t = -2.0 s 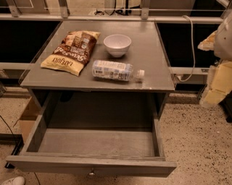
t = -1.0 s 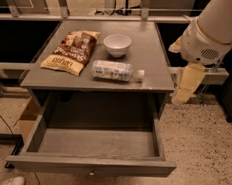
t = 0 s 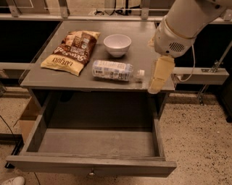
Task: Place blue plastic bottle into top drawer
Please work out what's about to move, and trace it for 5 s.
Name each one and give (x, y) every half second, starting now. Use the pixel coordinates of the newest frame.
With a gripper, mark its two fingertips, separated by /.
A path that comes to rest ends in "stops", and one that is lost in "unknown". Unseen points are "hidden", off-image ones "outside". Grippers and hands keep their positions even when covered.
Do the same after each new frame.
robot gripper with yellow fingers: (153, 92)/(149, 44) (143, 86)/(141, 43) (130, 79)/(129, 44) (127, 80)/(126, 47) (124, 81)/(124, 50) (125, 84)/(125, 54) (125, 86)/(124, 57) (124, 84)/(124, 60) (124, 82)/(124, 63) (124, 81)/(125, 65) (125, 79)/(127, 63)

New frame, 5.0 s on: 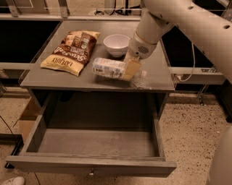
clear plastic bottle with blue label: (118, 70) (122, 68) (126, 74) (131, 84) (135, 95) (133, 102) (130, 110) (127, 118) (123, 120) (119, 123) (116, 126)
robot gripper with yellow fingers: (125, 79)/(127, 63) (130, 79)/(131, 59) (135, 86)/(135, 65) (141, 96)/(139, 74) (146, 107)/(143, 84) (143, 116)/(141, 92) (140, 125)/(139, 101) (137, 132)/(135, 109) (133, 134)/(132, 111) (128, 136)/(127, 115) (125, 139)/(124, 118)

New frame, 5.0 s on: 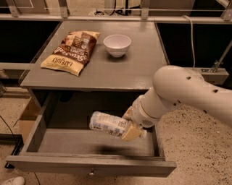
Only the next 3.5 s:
clear plastic bottle with blue label: (116, 126) (109, 129) (104, 133) (102, 135) (102, 138) stops
robot gripper with yellow fingers: (125, 139)/(124, 118) (117, 142)/(118, 122) (112, 145)/(113, 127) (109, 148)/(110, 130) (109, 149)/(111, 132) stops

